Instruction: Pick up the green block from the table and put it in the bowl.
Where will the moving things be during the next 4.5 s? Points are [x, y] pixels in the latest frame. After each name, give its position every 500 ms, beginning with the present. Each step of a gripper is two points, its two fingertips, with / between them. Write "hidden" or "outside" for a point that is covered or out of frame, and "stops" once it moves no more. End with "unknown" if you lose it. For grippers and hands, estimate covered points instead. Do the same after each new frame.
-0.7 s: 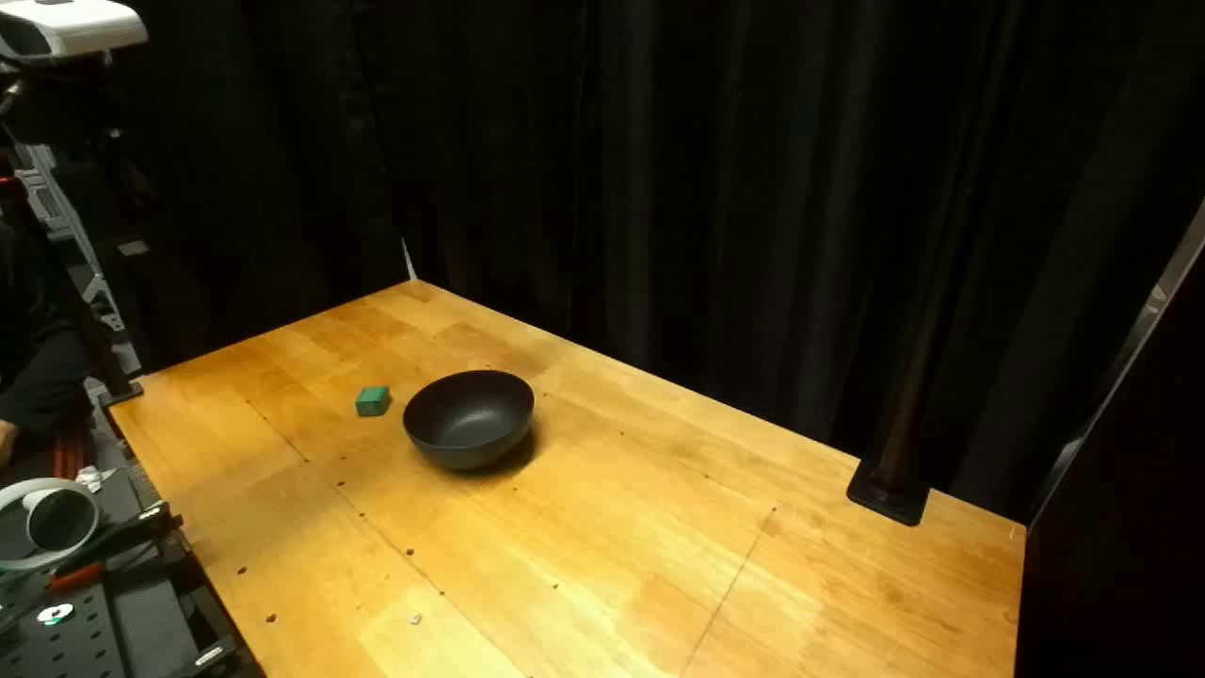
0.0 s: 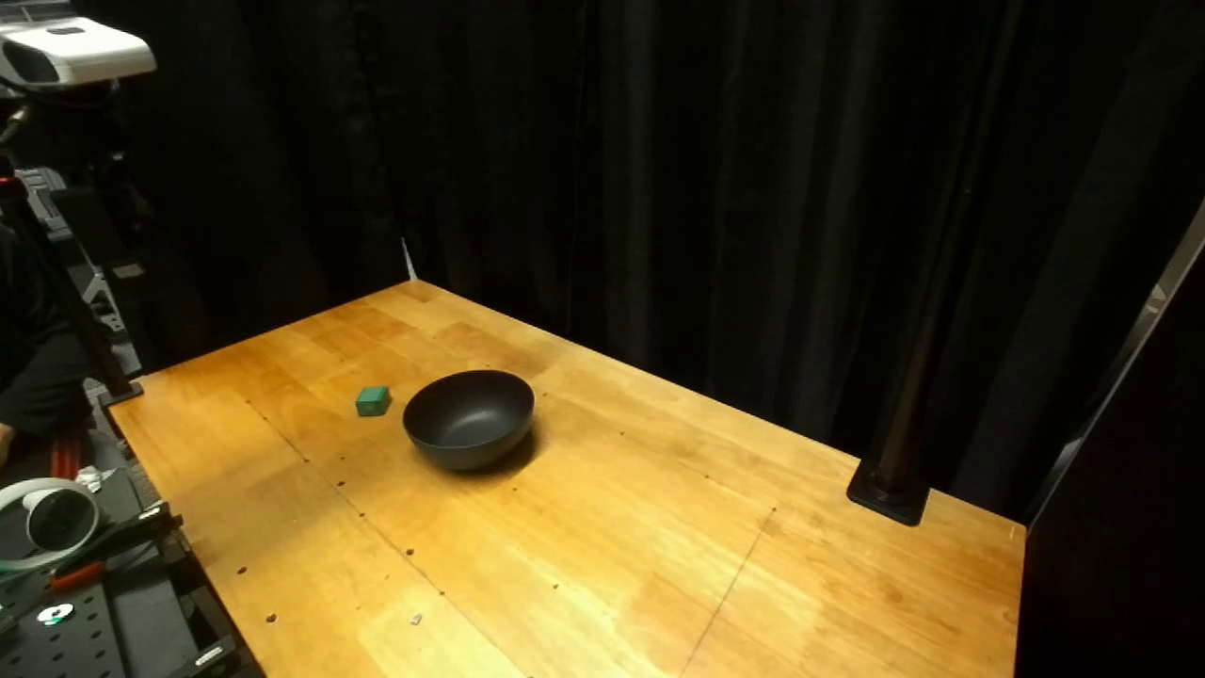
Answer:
green block: [373, 401] [373, 401] [373, 401] [373, 401] [373, 401] [373, 401] [381, 395] [413, 370] [444, 345] [461, 331]
robot gripper: [141, 239]/[154, 220] [213, 284]/[221, 258] [285, 328]/[287, 296] [354, 371]/[350, 334] [377, 403]/[368, 365] [380, 411]/[368, 391] [388, 408]/[375, 400] [416, 385]/[412, 369] [444, 362]/[449, 339] [459, 350]/[469, 322]

